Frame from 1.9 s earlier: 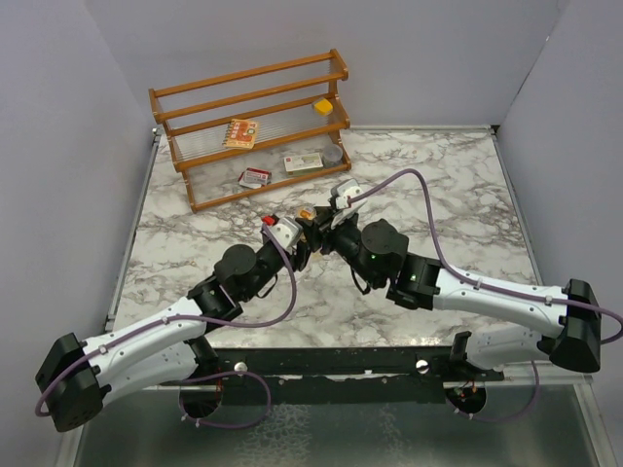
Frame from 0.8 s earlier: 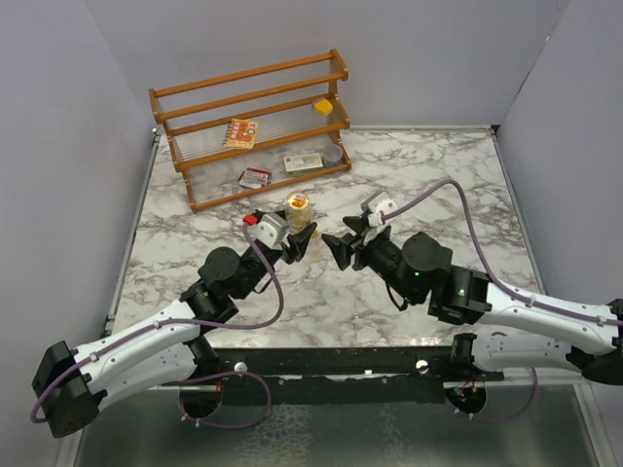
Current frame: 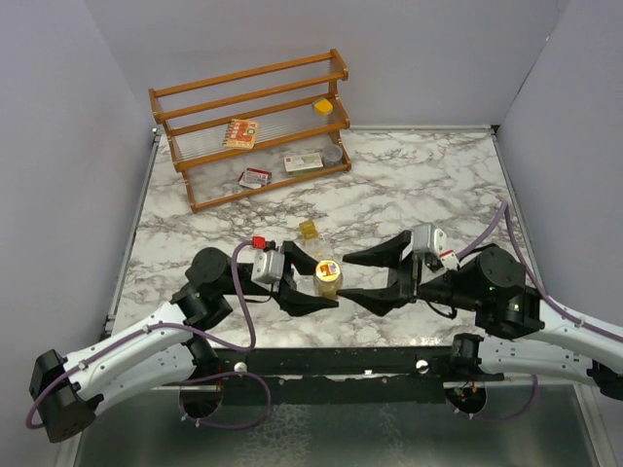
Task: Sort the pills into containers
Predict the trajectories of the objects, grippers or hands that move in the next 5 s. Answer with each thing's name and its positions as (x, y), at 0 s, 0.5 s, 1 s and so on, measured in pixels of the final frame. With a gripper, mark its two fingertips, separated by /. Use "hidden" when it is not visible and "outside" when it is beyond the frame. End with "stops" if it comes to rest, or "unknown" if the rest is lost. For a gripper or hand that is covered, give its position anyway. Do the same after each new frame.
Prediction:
clear pill bottle with orange label: (328, 278) (333, 293) (334, 296) (335, 296) (334, 293) (330, 280) (324, 262) (317, 249) (310, 235) (301, 220) (307, 233)
robot's left gripper: (341, 276)/(339, 301) (346, 292)/(341, 317) (347, 295)/(341, 320) (348, 296)/(342, 321) (347, 292)/(343, 317) (342, 273)/(343, 298) (330, 257)/(338, 279) (320, 244)/(332, 263) (315, 223)/(331, 238) (302, 206)/(320, 220) (316, 224)/(330, 242)
robot's right gripper: (338, 289)/(342, 258) (332, 302)/(333, 267) (330, 300)/(330, 272) (328, 299)/(328, 274) (327, 297)/(328, 275) (321, 279)/(325, 258) (312, 261)/(320, 243) (309, 246)/(319, 230) (306, 222)/(320, 210) (310, 234)/(342, 204) (343, 253)/(367, 215)

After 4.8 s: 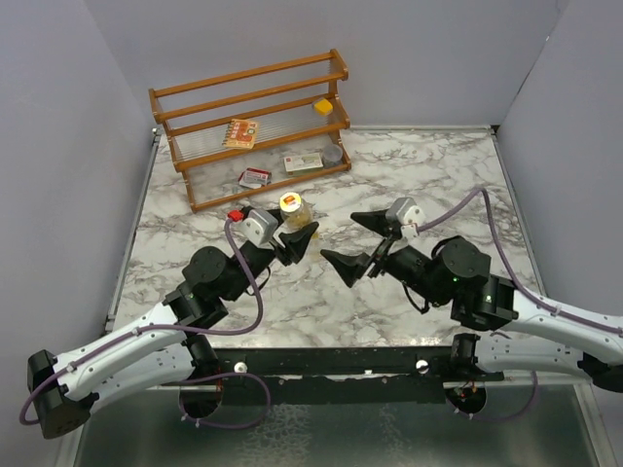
clear pill bottle with orange label: (296, 211) (324, 267) (331, 295) (332, 306) (331, 303) (333, 287) (331, 269) (325, 247) (322, 242) (319, 238) (318, 236)
robot's left gripper: (299, 208)/(317, 222) (341, 265)/(344, 288) (347, 302)/(339, 328) (348, 306)/(339, 331) (348, 301)/(341, 327) (344, 281)/(344, 306) (338, 263)/(344, 286) (331, 242)/(342, 261) (326, 237)/(338, 255) stops
robot's right gripper: (322, 249)/(350, 214) (356, 280)/(367, 236) (342, 301)/(344, 265) (329, 313)/(327, 280) (328, 307)/(327, 286) (331, 288)/(333, 268) (326, 270)/(332, 252) (316, 248)/(326, 232) (314, 248)/(326, 229) (313, 250)/(328, 227) (311, 244)/(325, 225)

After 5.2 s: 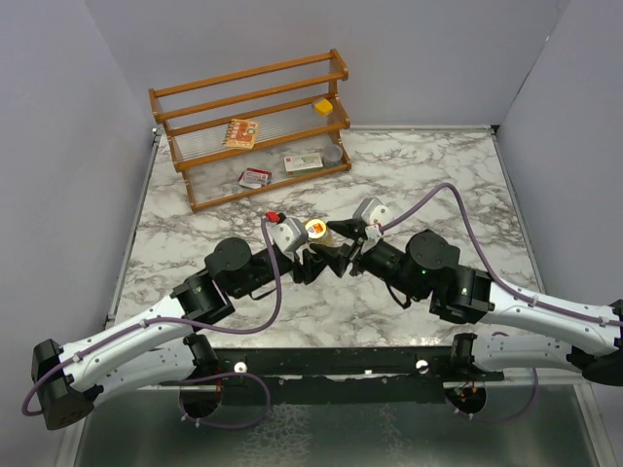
clear pill bottle with orange label: (318, 235) (318, 235) (315, 237) (313, 238) (315, 237) (316, 237) (320, 235) (330, 228) (349, 214) (358, 209) (355, 218)
robot's left gripper: (324, 234)/(337, 253) (325, 235)/(337, 253) (321, 238)/(334, 257) (321, 237)/(333, 256) (323, 239)/(335, 258) (324, 239)/(336, 258) (317, 229)/(340, 264) (306, 231)/(330, 265) (279, 230)/(308, 259) stops
robot's right gripper: (311, 243)/(324, 225) (311, 243)/(324, 225) (312, 244)/(324, 228) (309, 242)/(321, 226) (303, 244)/(326, 216) (308, 238)/(320, 223) (308, 238)/(320, 223) (317, 232)/(331, 220) (353, 205)/(368, 200) (353, 201)/(366, 196) (350, 216)/(362, 210)

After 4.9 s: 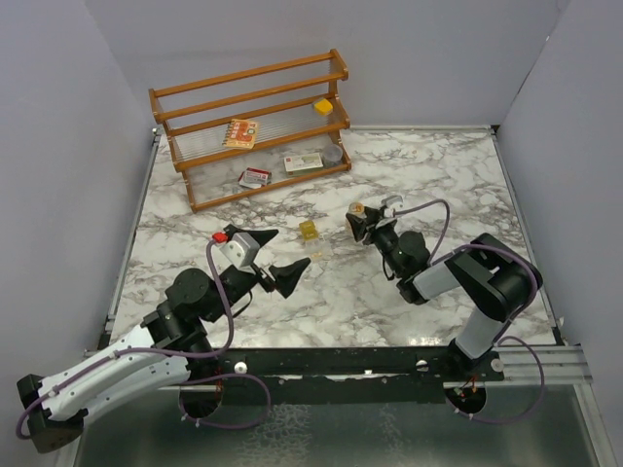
clear pill bottle with orange label: (355, 216) (355, 231) (355, 237) stops
robot's left gripper: (280, 231)/(310, 258) (283, 232)/(313, 259) (283, 232)/(312, 259) (283, 232)/(312, 259) (278, 229)/(309, 254) (264, 225)/(300, 239) (264, 205)/(299, 214) (271, 203)/(305, 215) (274, 207)/(307, 219) stops
robot's right gripper: (350, 212)/(362, 207) (348, 227)/(360, 221) (350, 235)/(361, 228) (347, 245)/(371, 230) (367, 208)/(402, 190) (382, 158)/(412, 157) (382, 133)/(405, 132) (388, 134)/(410, 133) (406, 134)/(424, 134) (406, 142)/(419, 142) (409, 148)/(420, 147)

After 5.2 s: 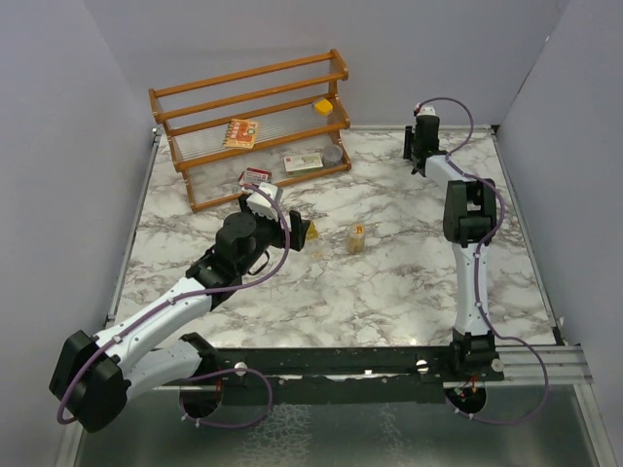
robot's left gripper: (276, 209)/(309, 221) (276, 209)/(309, 221) (276, 209)/(309, 221) (276, 208)/(309, 220) (272, 211)/(305, 222) (264, 225)/(296, 234) (259, 234)/(291, 241) stops
robot's right gripper: (410, 150)/(420, 150) (413, 151)/(418, 151) (414, 151)/(417, 151) (417, 149)/(420, 149) (398, 146)/(401, 145) (350, 182)/(353, 181) (328, 231)/(330, 230) (319, 254)/(321, 253) (317, 255)/(319, 254) (312, 247)/(313, 245) (312, 246)/(314, 245)

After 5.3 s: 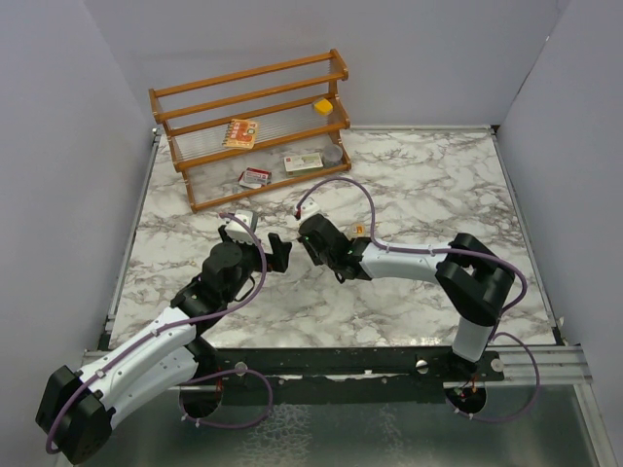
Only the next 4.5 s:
robot's right gripper: (312, 247)/(314, 245) (313, 250)/(317, 247) (315, 238)/(319, 235) (376, 185)/(381, 184) (375, 211)/(380, 210) (370, 220)/(381, 219) (373, 226)/(381, 225) (374, 224)/(378, 224) (376, 219)/(378, 219) (378, 182)/(380, 182)

